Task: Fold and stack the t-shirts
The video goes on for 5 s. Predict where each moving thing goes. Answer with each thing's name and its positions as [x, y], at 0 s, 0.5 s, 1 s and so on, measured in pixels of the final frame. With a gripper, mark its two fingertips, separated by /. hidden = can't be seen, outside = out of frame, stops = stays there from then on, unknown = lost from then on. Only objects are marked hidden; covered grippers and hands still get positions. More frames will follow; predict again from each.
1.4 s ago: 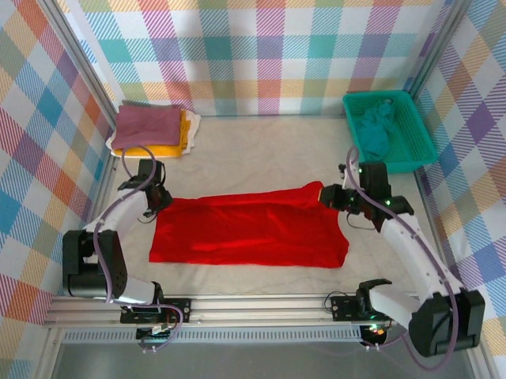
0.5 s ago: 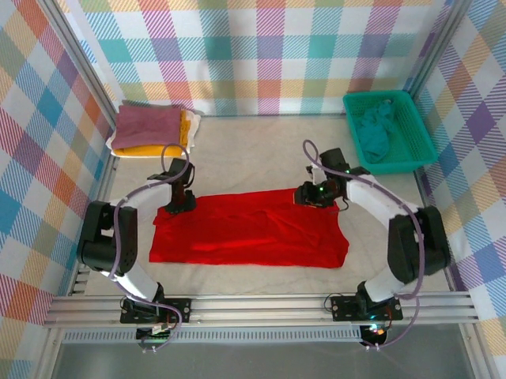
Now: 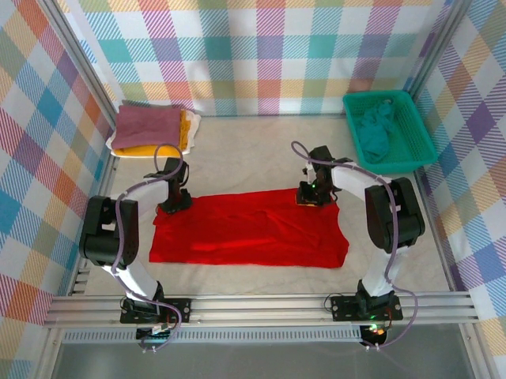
red t-shirt: [252, 228] [252, 228] [252, 228] [252, 228] [252, 228] [252, 228] [252, 228] [251, 225] [253, 224] [253, 225] [252, 218]
robot's left gripper: [166, 205]/[173, 204] [165, 205]/[173, 203] [165, 202]/[173, 201] [163, 201]/[171, 199] [161, 200]/[169, 198] [162, 204]/[170, 202] [168, 192]/[176, 191] [172, 208]/[179, 206] [182, 230]/[189, 228] [200, 197]/[207, 196] [196, 215]/[203, 214]
robot's right gripper: [302, 202]/[309, 202] [305, 202]/[306, 202] [302, 207]/[308, 207] [305, 202]/[305, 202] [285, 221]/[285, 220] [269, 242]/[278, 240] [300, 217]/[305, 218] [298, 202]/[302, 202] [309, 165]/[316, 166] [306, 186]/[311, 188] [280, 155]/[284, 157]

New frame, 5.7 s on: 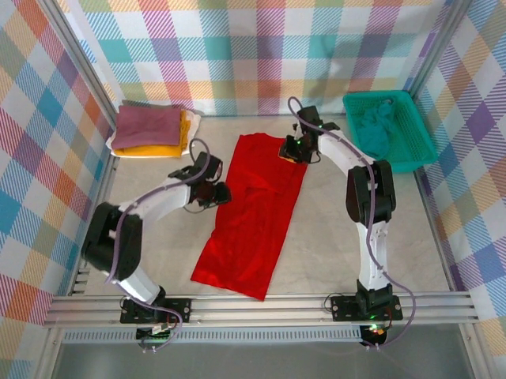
red t-shirt: [252, 214] [254, 206] [259, 190] [259, 187] stops
robot's left gripper: [212, 196]/[219, 195] [229, 160]/[235, 160] [229, 151]/[236, 150] [203, 161]/[215, 159] [209, 241]/[221, 239] [215, 248]/[227, 246] [217, 248]/[226, 246] [224, 246]/[232, 246] [235, 242]/[236, 242] [226, 244]/[226, 244] [222, 245]/[222, 245]
robot's right gripper: [284, 155]/[289, 156] [286, 165]/[289, 166] [274, 139]/[278, 141] [281, 158]/[289, 160] [292, 236]/[302, 238] [292, 239]/[302, 243] [291, 240]/[301, 244] [292, 239]/[302, 243] [297, 238]/[307, 242] [296, 235]/[307, 240] [288, 245]/[298, 250]

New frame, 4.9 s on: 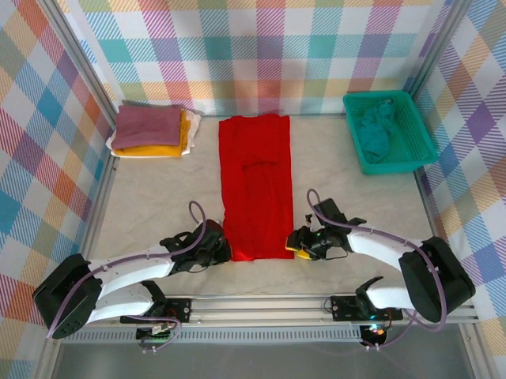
red t-shirt: [256, 186] [255, 186] [255, 186] [254, 189] [254, 181] [254, 172] [254, 170] stops
robot's left gripper: [222, 245]/[222, 245] [221, 244]/[221, 244] [218, 244]/[218, 244] [212, 253]/[213, 253] [214, 212]/[214, 212] [214, 182]/[214, 182] [203, 161]/[218, 160] [212, 195]/[220, 195] [209, 203]/[217, 202] [221, 175]/[229, 175] [208, 171]/[219, 169]
robot's right gripper: [289, 245]/[299, 250] [286, 249]/[294, 253] [288, 250]/[288, 250] [292, 262]/[292, 262] [291, 212]/[291, 212] [288, 185]/[289, 185] [289, 163]/[297, 166] [279, 197]/[280, 197] [282, 208]/[285, 208] [270, 173]/[273, 174] [278, 182]/[282, 183]

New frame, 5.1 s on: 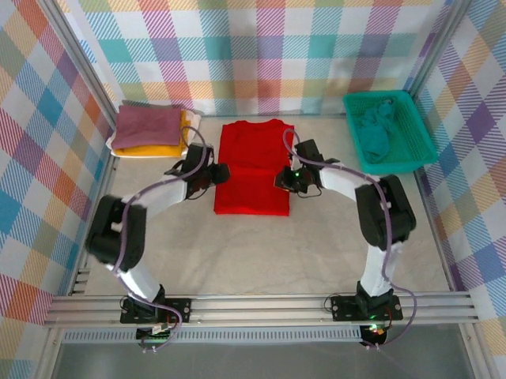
red t-shirt: [254, 167] [256, 173] [258, 176] [258, 176] [258, 176] [258, 176] [257, 178] [257, 178] [256, 182] [258, 204] [257, 197]
robot's left gripper: [206, 171]/[218, 169] [209, 212]/[220, 211] [200, 217]/[213, 213] [207, 213]/[221, 209] [215, 211]/[218, 210] [218, 210]/[219, 209] [218, 211]/[219, 211] [218, 210]/[219, 210] [216, 214]/[217, 214] [215, 245]/[215, 245] [211, 203]/[212, 203]
robot's right gripper: [278, 183]/[282, 184] [276, 212]/[279, 212] [278, 219]/[282, 220] [279, 209]/[285, 210] [282, 209]/[288, 210] [287, 222]/[297, 227] [286, 223]/[294, 228] [287, 216]/[294, 221] [290, 219]/[290, 219] [299, 247]/[299, 248] [301, 204]/[301, 204]

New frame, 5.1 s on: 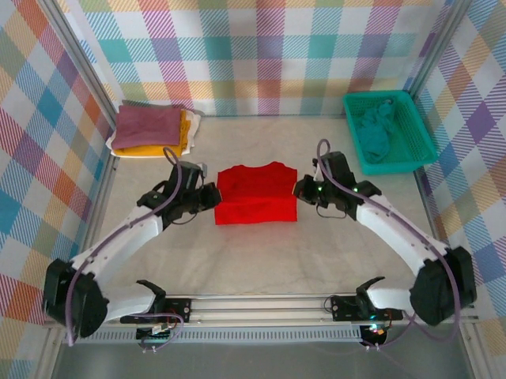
red t-shirt: [257, 194] [257, 191] [258, 188] [258, 186] [257, 186] [257, 186] [257, 186] [257, 186] [257, 179] [232, 157] [212, 134]
robot's left gripper: [208, 191]/[208, 191] [212, 167]/[215, 166] [210, 162]/[220, 160] [216, 176]/[224, 175] [224, 149]/[231, 148] [210, 145]/[221, 141] [203, 180]/[220, 175] [211, 194]/[227, 191] [225, 182]/[225, 182] [198, 143]/[199, 143] [180, 114]/[181, 114]
robot's right gripper: [299, 188]/[299, 188] [296, 165]/[297, 166] [289, 155]/[291, 156] [278, 182]/[279, 182] [277, 171]/[279, 171] [278, 159]/[284, 162] [285, 174]/[300, 178] [285, 179]/[300, 183] [290, 179]/[303, 184] [276, 165]/[288, 169] [262, 167]/[274, 170]

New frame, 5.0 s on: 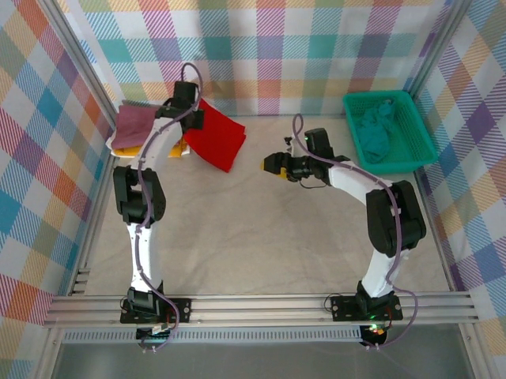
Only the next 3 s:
red t-shirt: [212, 134] [184, 116] [165, 115] [156, 122] stops
robot's left gripper: [180, 115]/[181, 115] [151, 94]/[152, 94] [116, 98]/[121, 98] [77, 109]/[108, 107] [122, 143]/[153, 132] [145, 197]/[173, 194] [151, 192]/[179, 189]
robot's right gripper: [262, 166]/[274, 170] [249, 168]/[260, 172] [249, 167]/[260, 171] [246, 162]/[260, 165] [290, 152]/[318, 148] [343, 189]/[372, 191] [335, 187]/[362, 186]

